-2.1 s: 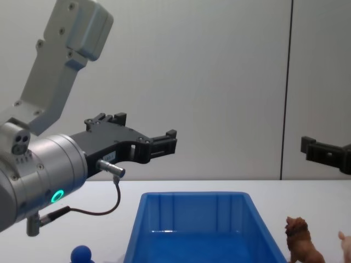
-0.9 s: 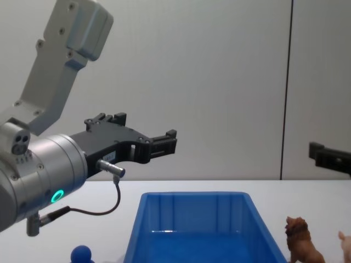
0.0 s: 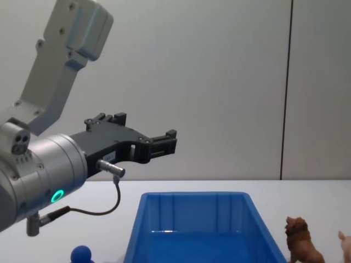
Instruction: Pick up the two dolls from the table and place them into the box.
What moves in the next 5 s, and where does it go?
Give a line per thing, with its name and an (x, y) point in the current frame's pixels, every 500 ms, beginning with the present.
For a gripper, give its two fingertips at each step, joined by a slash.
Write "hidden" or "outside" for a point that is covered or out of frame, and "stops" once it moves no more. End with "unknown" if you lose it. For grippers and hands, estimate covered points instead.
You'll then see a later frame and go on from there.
pink toy pig: (349, 251) (349, 251) (349, 251) (346, 235) (341, 207) (307, 168) (239, 208) (167, 262) hidden hidden hidden
right gripper: outside outside (346, 262)/(350, 254) (341, 245)/(350, 236) (334, 216)/(350, 207) (295, 177)/(316, 169) (232, 178)/(259, 168) (203, 190)/(244, 173) (238, 190)/(281, 173) (277, 219)/(321, 204) (294, 253)/(339, 238)

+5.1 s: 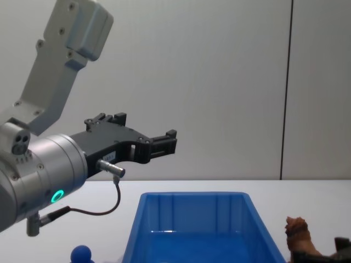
brown toy lion: (303, 245) (302, 246) (299, 214) (296, 174) (248, 159) (180, 248) stops
left gripper: (122, 119)/(173, 140) (122, 119)/(173, 140) (122, 119)/(173, 140) (122, 119)/(173, 140) (122, 119)/(173, 140) (122, 119)/(173, 140) (122, 119)/(173, 140) (104, 132)/(155, 154) (81, 148)/(133, 170) (57, 193)/(108, 214) (55, 229)/(103, 251)
right gripper: (297, 260)/(341, 244) (299, 262)/(325, 256) (297, 230)/(319, 224) (295, 188)/(315, 182) (249, 173)/(270, 165) (219, 196)/(254, 181) (252, 198)/(292, 182) (269, 199)/(310, 182) (282, 200)/(324, 183) (286, 200)/(328, 183) (287, 200)/(329, 182)

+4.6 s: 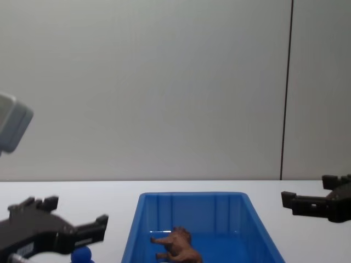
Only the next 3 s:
blue round-headed toy: (82, 260) (82, 260) (82, 260) (86, 241) (100, 216) (144, 186) (159, 229)
left gripper: (53, 203)/(103, 225) (55, 235)/(103, 258) (68, 254)/(98, 262) (75, 238)/(103, 248) (90, 215)/(117, 227) (138, 170)/(170, 186) (174, 149)/(218, 175)

